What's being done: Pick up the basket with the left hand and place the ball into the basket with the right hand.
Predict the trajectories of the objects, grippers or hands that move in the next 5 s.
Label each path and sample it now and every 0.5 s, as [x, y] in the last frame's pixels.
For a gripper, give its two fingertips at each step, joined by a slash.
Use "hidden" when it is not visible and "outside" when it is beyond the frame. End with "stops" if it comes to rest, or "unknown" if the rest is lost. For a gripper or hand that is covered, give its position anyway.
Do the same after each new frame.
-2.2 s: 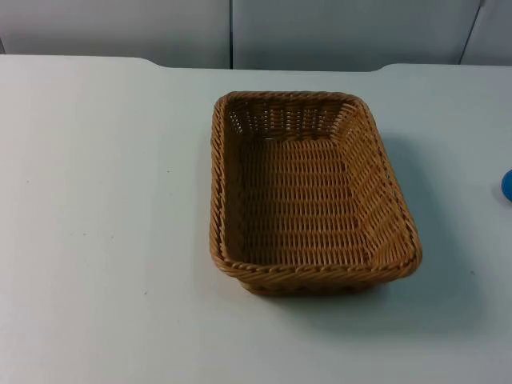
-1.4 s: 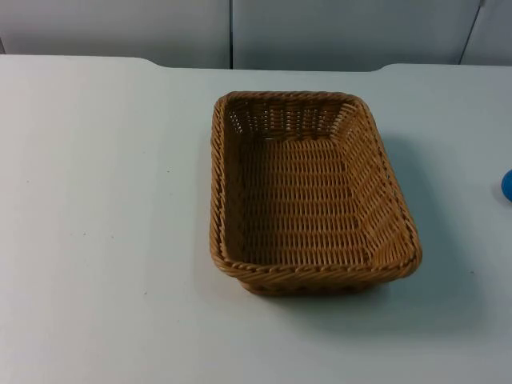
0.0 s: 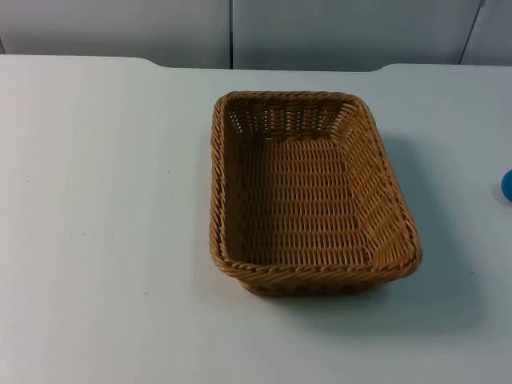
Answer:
brown wicker basket: [310, 193] [310, 193] [310, 193] [310, 193] [310, 193] [310, 193] [310, 193] [310, 190] [311, 176] [312, 162] [303, 155]
left gripper: outside outside outside outside [109, 85]/[186, 52] [135, 112]/[209, 82] [178, 158]/[246, 131] [213, 190]/[274, 169] [216, 170]/[261, 156] [219, 150]/[248, 143] [212, 138]/[229, 136]

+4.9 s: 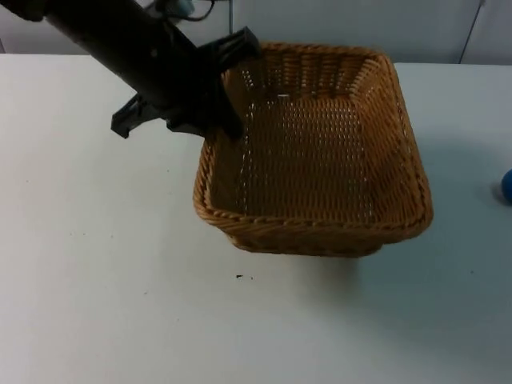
brown wicker basket: [312, 151] [267, 171] [221, 192] [184, 208] [182, 210] [182, 206] [179, 202] stops
left gripper: [222, 134]/[238, 133] [173, 152]/[190, 149] [124, 169]/[142, 164] [85, 183]/[104, 177] [85, 183]/[105, 178] [84, 182]/[104, 176] stops

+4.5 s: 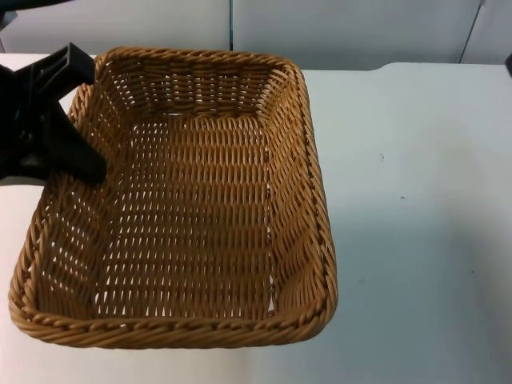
brown wicker basket: [179, 202] [179, 202] [180, 201] [181, 200] [181, 200] [178, 203] [178, 205] [180, 201] [179, 196] [173, 205] [160, 240]
blue ball: hidden hidden hidden [220, 101] [211, 152] [209, 174] [214, 176] [220, 169] [227, 162] [237, 173] [221, 217]
left gripper: [82, 179]/[102, 173] [82, 179]/[102, 173] [83, 179]/[102, 173] [83, 178]/[103, 172] [83, 178]/[103, 172] [83, 179]/[103, 174] [83, 180]/[103, 175] [83, 178]/[103, 173] [81, 175]/[100, 170] [78, 187]/[97, 181] [75, 222]/[92, 217]
right gripper: outside outside outside [196, 119]/[220, 91] [191, 170]/[213, 141] [193, 194]/[213, 162] [190, 202]/[218, 162] [181, 179]/[221, 133] [177, 112]/[215, 71] [188, 49]/[222, 15] [200, 56]/[234, 21]

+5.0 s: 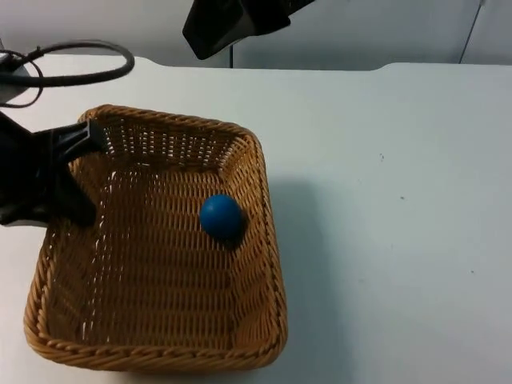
brown wicker basket: [160, 240] [154, 244] [149, 248] stops
left gripper: [75, 222]/[92, 217] [72, 225]/[89, 217] [69, 228]/[86, 217] [52, 224]/[105, 203] outside outside outside outside outside outside outside
right gripper: [200, 56]/[234, 21] [201, 57]/[235, 22] [202, 58]/[236, 23] [206, 44]/[240, 10] outside outside [421, 16]/[448, 0] [507, 181]/[510, 164] outside outside outside

